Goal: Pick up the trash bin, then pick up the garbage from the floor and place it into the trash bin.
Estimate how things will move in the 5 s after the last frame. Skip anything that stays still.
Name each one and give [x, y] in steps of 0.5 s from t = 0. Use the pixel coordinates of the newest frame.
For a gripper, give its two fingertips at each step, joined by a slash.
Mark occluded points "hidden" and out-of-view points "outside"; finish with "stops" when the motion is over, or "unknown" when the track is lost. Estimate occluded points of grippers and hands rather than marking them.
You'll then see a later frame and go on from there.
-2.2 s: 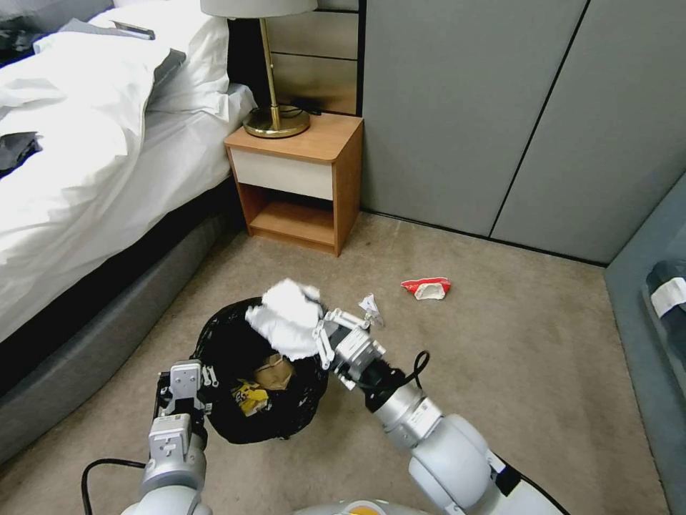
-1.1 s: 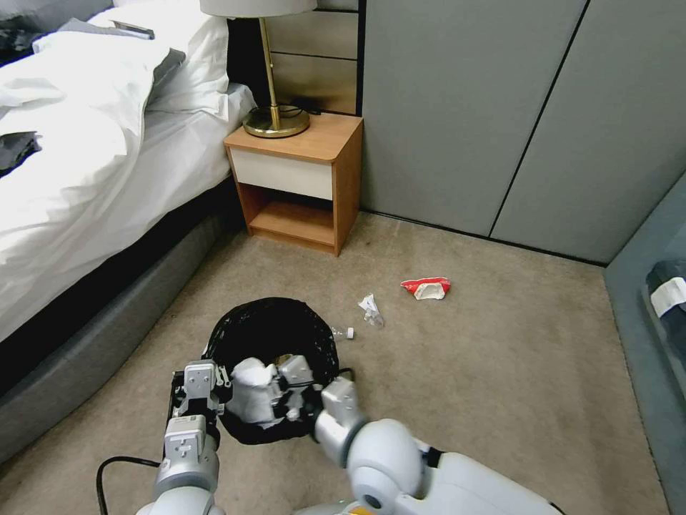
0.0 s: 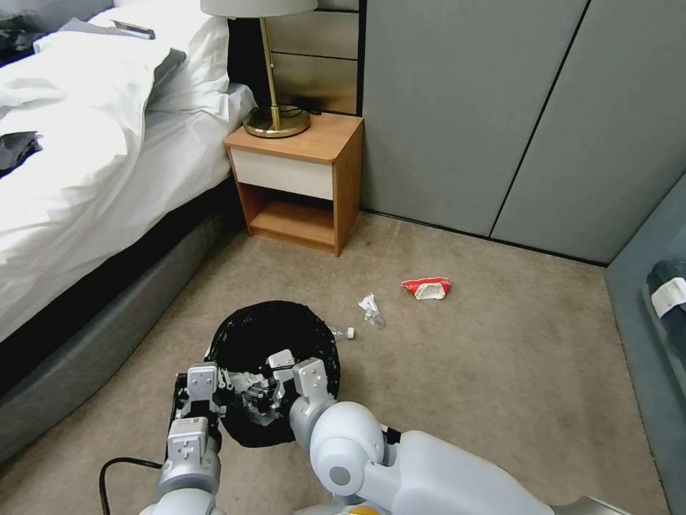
black-lined trash bin: [272, 374] [270, 374] [267, 373] [265, 376] [261, 374] [258, 372] stops
flattened red paper bowl: [428, 289] [428, 289] [428, 289] [428, 289] [428, 289] [428, 289] [428, 292] [428, 300] [434, 320] [435, 335] [435, 335]
clear and white plastic wrapper: [371, 310] [371, 310] [371, 310] [371, 310] [371, 310] [371, 310] [371, 314] [371, 323] [373, 347] [374, 365] [374, 365]
plastic bottle with green label: [319, 332] [319, 332] [319, 332] [319, 332] [319, 332] [319, 332] [319, 336] [317, 347] [315, 373] [314, 393] [314, 393]
robot's left gripper: [215, 348]/[215, 348] [211, 347]/[212, 347] [211, 347]/[211, 347] [210, 350]/[211, 350] [206, 352]/[207, 352] [199, 347]/[199, 347] stops
robot's right gripper: [276, 370]/[242, 385] [294, 365]/[248, 386] [304, 362]/[258, 384] [314, 349]/[266, 372] [370, 278]/[315, 305] [429, 294]/[373, 310] [440, 308]/[385, 321] [452, 306]/[397, 315] [457, 304]/[402, 311] [453, 297]/[397, 307] [465, 273]/[409, 281]

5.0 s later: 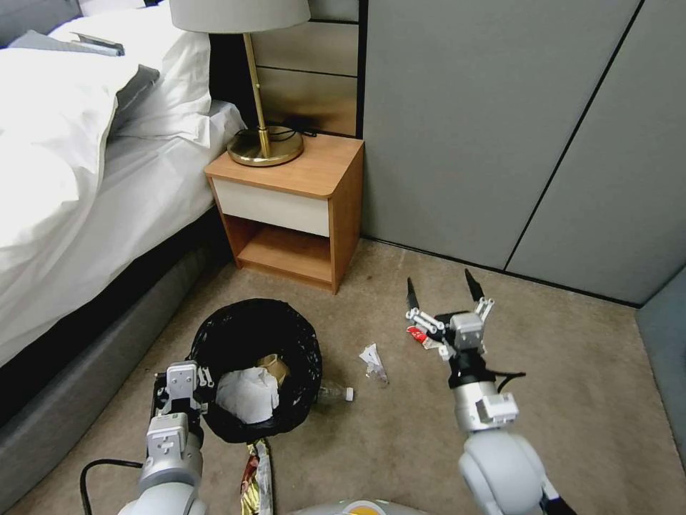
black-lined trash bin: [256, 370] [256, 372] [256, 374] [254, 373] [254, 373] [255, 375] [256, 376] [259, 379] [260, 381] stops
crumpled white tissue: [248, 394] [249, 395] [249, 398] [247, 397] [247, 397] [247, 399] [247, 400] [250, 402] [251, 406] stops
robot's right gripper: [465, 273]/[409, 281] [462, 279]/[417, 282] [456, 315]/[417, 316] [452, 323]/[414, 324] [450, 316]/[414, 318] [442, 311]/[407, 315] [450, 321]/[416, 315] [467, 321]/[434, 308] [470, 339]/[438, 323] [465, 347]/[435, 329] [456, 345]/[430, 330]

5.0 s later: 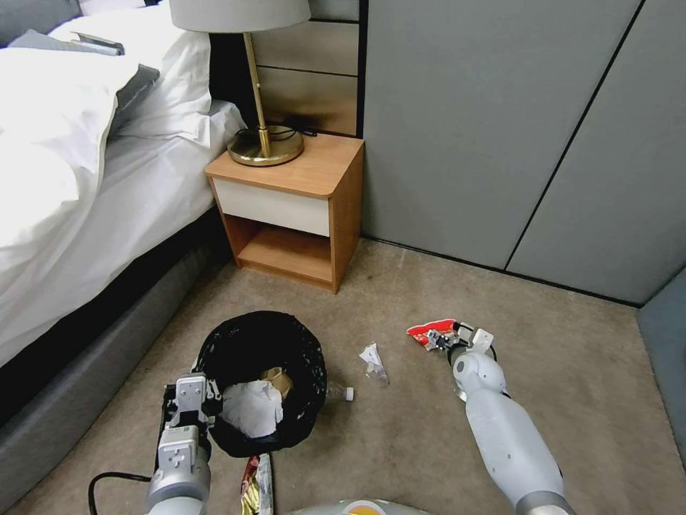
flattened red paper bowl: [434, 334] [437, 338] [444, 338] [445, 285] [342, 320] [260, 352] [259, 375] [266, 385] [273, 388] [268, 386] [264, 382]
robot's right gripper: [456, 345]/[430, 330] [452, 335]/[442, 329] [448, 329]/[448, 329] [451, 279]/[451, 279] [351, 246]/[351, 246] [259, 342]/[259, 342] [265, 359]/[263, 362] [280, 351]/[256, 377] [294, 334]/[254, 377] [380, 240]/[321, 267] [448, 286]/[391, 301]

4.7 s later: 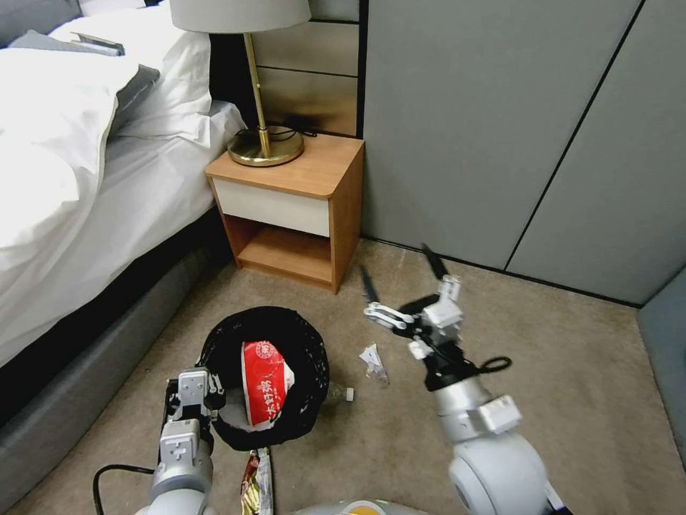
clear and white plastic wrapper: [374, 365] [374, 365] [374, 365] [374, 365] [374, 365] [374, 365] [375, 365] [377, 367] [381, 366] [384, 362] [372, 331]
robot's right gripper: [421, 247]/[361, 268] [447, 293]/[392, 307] [416, 299]/[374, 308] [403, 315]/[369, 324] [402, 329]/[371, 334] [404, 342]/[373, 348] [397, 353]/[366, 364] [393, 359]/[364, 373] [388, 359]/[369, 368] [384, 361]/[380, 363] [374, 328]/[374, 328]

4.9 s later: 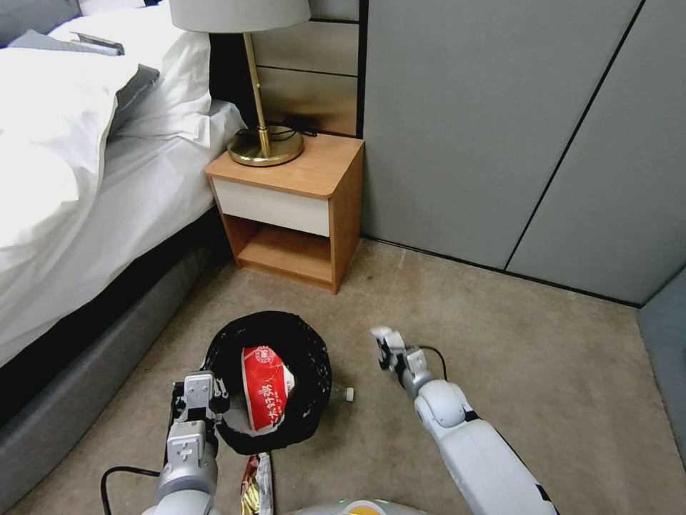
black-lined trash bin: [268, 383] [271, 386] [273, 385] [275, 385] [277, 384] [276, 384] [268, 384] [258, 375] [248, 367] stops
crumpled white tissue: [254, 411] [257, 414] [259, 413] [261, 412] [263, 412] [260, 412] [252, 411] [244, 403] [235, 395] stops
flattened red paper bowl: [267, 388] [260, 393] [261, 380] [261, 368] [262, 360] [262, 361] [254, 362] [246, 353] [237, 344] stops
clear and white plastic wrapper: [383, 344] [331, 276] [310, 307] [289, 338] [275, 371] [272, 399] [267, 401] [258, 393] [249, 385] stops
robot's left gripper: [210, 359]/[210, 359] [212, 363]/[212, 363] [218, 365]/[219, 365] [219, 362]/[220, 362] [220, 360]/[220, 360] [219, 360]/[220, 360] [208, 362]/[209, 362] [190, 352]/[190, 352] stops
robot's right gripper: [379, 342]/[379, 343] [328, 259]/[328, 259] [246, 321]/[246, 321] [265, 332]/[258, 339] [277, 343]/[250, 374] [282, 336]/[241, 383] [352, 244]/[292, 278] [419, 289]/[360, 306] [418, 289]/[365, 305] [371, 306]/[343, 341] [340, 349]/[329, 392]

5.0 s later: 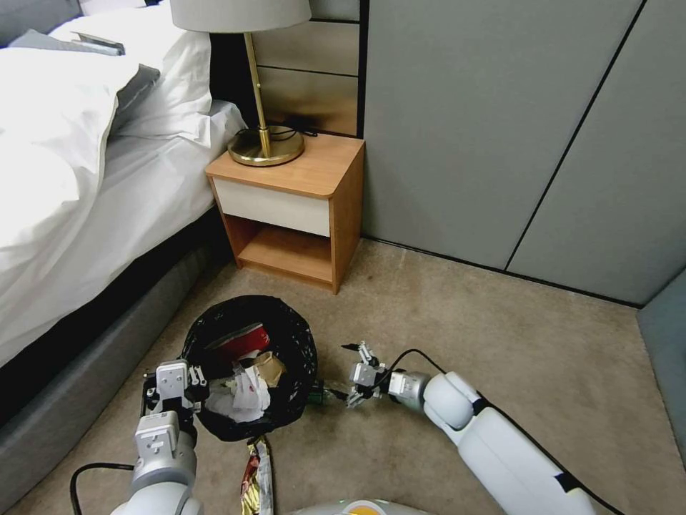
black-lined trash bin: [250, 368] [251, 371] [253, 378] [255, 381] [254, 381] [256, 378] [259, 378] stops
crumpled white tissue: [236, 396] [237, 399] [239, 406] [239, 410] [240, 410] [243, 407] stops
clear and white plastic wrapper: [250, 388] [251, 393] [252, 399] [252, 403] [253, 404] [255, 400] [257, 400] stops
plastic bottle with green label: [318, 393] [318, 393] [318, 393] [318, 391] [315, 384] [315, 344] [314, 270] [287, 273] [257, 345] [256, 364] [270, 352]
robot's left gripper: [188, 348]/[189, 348] [190, 352]/[190, 352] [192, 357]/[192, 357] [193, 360]/[194, 360] [194, 360]/[194, 360] [197, 356]/[197, 356] stops
robot's right gripper: [340, 349]/[329, 392] [324, 366]/[315, 409] [334, 369]/[324, 410] [330, 378]/[323, 405] [323, 385]/[320, 394] [325, 348]/[321, 356] [334, 257]/[326, 263] [272, 304]/[261, 315] [252, 374]/[243, 385] [258, 374]/[244, 394] [272, 358]/[235, 409]

